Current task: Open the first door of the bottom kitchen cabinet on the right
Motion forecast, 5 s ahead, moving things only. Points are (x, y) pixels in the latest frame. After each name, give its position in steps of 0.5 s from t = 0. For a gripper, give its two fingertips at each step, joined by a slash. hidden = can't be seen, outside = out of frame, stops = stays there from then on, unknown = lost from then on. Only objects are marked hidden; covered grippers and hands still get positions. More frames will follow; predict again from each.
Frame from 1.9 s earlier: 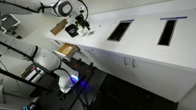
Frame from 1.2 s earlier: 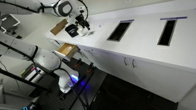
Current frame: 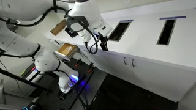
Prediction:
gripper: (108, 50)/(107, 41) (108, 65)/(112, 55) (108, 65)/(112, 56) (109, 72)/(116, 63) (115, 77)/(125, 71) (120, 73)/(131, 71) (121, 70)/(131, 69) (122, 70)/(133, 70) (125, 69)/(135, 69) (127, 67)/(137, 68) (128, 65)/(138, 66)

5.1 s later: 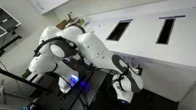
white cabinet door with metal handle: (160, 79) (160, 79) (160, 79) (160, 79) (160, 79) (160, 79) (159, 81) (159, 84) (159, 89) (161, 94) (161, 94)
gripper: (128, 64)/(138, 65) (129, 63)/(139, 65) (130, 63)/(140, 65) (132, 63)/(138, 64) (133, 63)/(134, 63) (132, 65)/(133, 65) (131, 71)/(132, 71) (130, 78)/(132, 78) (133, 90)/(134, 90) (138, 101)/(141, 101) (134, 103)/(145, 101)

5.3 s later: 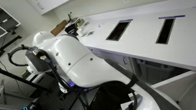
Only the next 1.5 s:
gripper: (133, 107)/(147, 103) (131, 109)/(146, 104) (126, 97)/(140, 88) (120, 83)/(133, 72)

